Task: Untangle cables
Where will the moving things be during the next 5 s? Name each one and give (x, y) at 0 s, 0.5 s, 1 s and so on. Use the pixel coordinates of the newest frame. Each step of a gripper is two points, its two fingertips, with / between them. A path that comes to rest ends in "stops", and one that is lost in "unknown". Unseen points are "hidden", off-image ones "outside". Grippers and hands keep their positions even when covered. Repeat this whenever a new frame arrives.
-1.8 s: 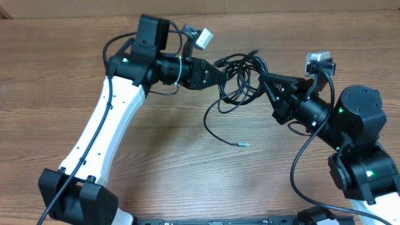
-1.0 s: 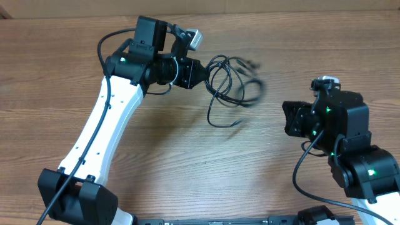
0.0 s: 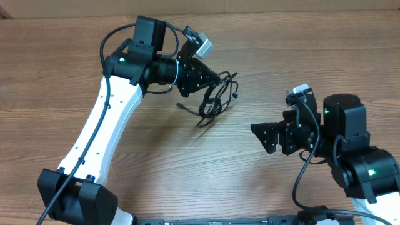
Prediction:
tangled black cable bundle: (215, 100) (225, 103) (235, 108) (238, 119) (238, 125) (234, 118) (234, 112) (239, 103) (231, 114) stops
robot's left gripper: (218, 79)/(218, 79) (225, 82)/(225, 82) (235, 90)/(235, 90) (243, 97)/(243, 97) (232, 75)/(232, 101) (212, 73)/(216, 94) (214, 75)/(215, 95) (214, 82)/(213, 109) (223, 90)/(220, 114) (221, 101)/(221, 102) (218, 103)/(218, 103)
robot's right gripper: (254, 127)/(282, 115) (249, 126)/(273, 101) (242, 114)/(264, 89) (249, 104)/(249, 104) (246, 110)/(246, 110) (248, 99)/(248, 99) (251, 100)/(251, 100) (258, 88)/(258, 88) (247, 99)/(248, 99) (245, 107)/(249, 94) (241, 116)/(257, 88)

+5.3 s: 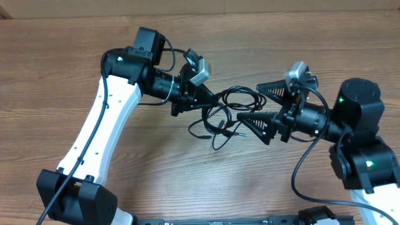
tangled black cable bundle: (229, 112) (229, 112) (227, 105) (226, 97) (224, 89) (244, 97) (256, 103) (258, 106) (258, 107) (252, 107) (233, 97)
robot's left gripper: (217, 102)/(217, 102) (217, 102)/(217, 102) (217, 102)/(217, 102) (214, 94)/(214, 94) (214, 82)/(214, 82) (237, 90)/(237, 90) (249, 94)/(249, 94) (249, 95)/(249, 95) (252, 94)/(252, 94) (251, 92)/(251, 92) (230, 85)/(230, 85)
robot's right gripper: (240, 115)/(257, 88) (236, 107)/(252, 86) (236, 107)/(252, 86) (237, 115)/(254, 104) (249, 105)/(270, 96) (252, 98)/(270, 89) (253, 96)/(269, 88) (254, 94)/(266, 87) (253, 97)/(259, 92) (255, 98)/(255, 98) (244, 111)/(244, 111)

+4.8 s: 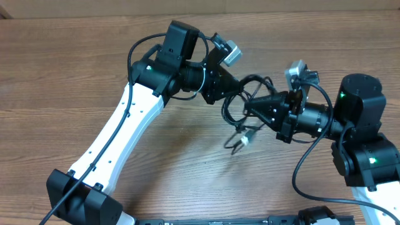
tangled black cable bundle: (247, 104) (211, 87) (217, 86) (230, 91) (240, 100) (246, 107) (247, 107) (248, 108) (247, 109) (242, 106) (236, 102)
robot's left gripper: (241, 88)/(241, 88) (205, 72)/(205, 72) (208, 73)/(208, 73) (221, 81)/(221, 81) (228, 86)/(228, 86) (244, 97)/(244, 97) (244, 97)/(244, 97) (245, 97)/(245, 98) (245, 98)/(245, 98) (245, 97)/(245, 98) (242, 91)/(242, 91)
robot's right gripper: (247, 105)/(247, 105) (244, 118)/(244, 118) (243, 116)/(251, 103) (244, 110)/(259, 95) (243, 107)/(258, 93) (241, 106)/(252, 93) (240, 109)/(249, 96) (239, 112)/(246, 97) (238, 108)/(245, 93) (236, 105)/(241, 89) (238, 116)/(236, 97)

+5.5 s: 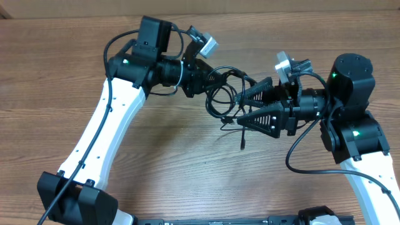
tangled black cable bundle: (230, 97) (226, 92) (221, 88) (226, 85) (231, 83) (246, 97) (249, 99) (251, 98) (252, 99) (249, 101) (242, 96)
robot's left gripper: (223, 80)/(223, 80) (217, 79)/(218, 79) (215, 70)/(215, 70) (215, 58)/(215, 59) (226, 71)/(227, 71) (242, 82)/(242, 83) (249, 87)/(249, 87) (250, 88)/(250, 89) (252, 90)/(252, 91) (250, 86)/(250, 86) (240, 79)/(241, 79)
robot's right gripper: (239, 120)/(236, 100) (242, 123)/(236, 103) (241, 121)/(236, 105) (242, 115)/(240, 104) (242, 92)/(248, 84) (242, 90)/(248, 82) (242, 89)/(248, 80) (242, 87)/(247, 76) (242, 94)/(245, 79) (244, 102)/(243, 92) (244, 99)/(244, 99)

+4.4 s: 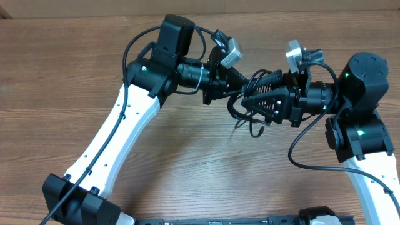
tangled black cable bundle: (250, 101) (246, 99) (225, 83) (212, 76) (214, 68) (201, 69) (187, 69) (182, 70) (196, 78) (202, 81) (203, 82)
robot's left gripper: (251, 87)/(251, 88) (242, 80)/(242, 80) (219, 66)/(219, 66) (200, 57)/(200, 57) (198, 44)/(198, 45) (191, 46)/(191, 46) (165, 40)/(165, 40) (167, 41)/(167, 41) (195, 55)/(195, 55) stops
robot's right gripper: (244, 102)/(243, 91) (244, 99)/(244, 99) (244, 100)/(244, 100) (243, 97)/(243, 97) (242, 99)/(242, 99) (240, 96)/(240, 96) (243, 95)/(243, 95) (245, 96)/(255, 93) (241, 96)/(258, 93) stops

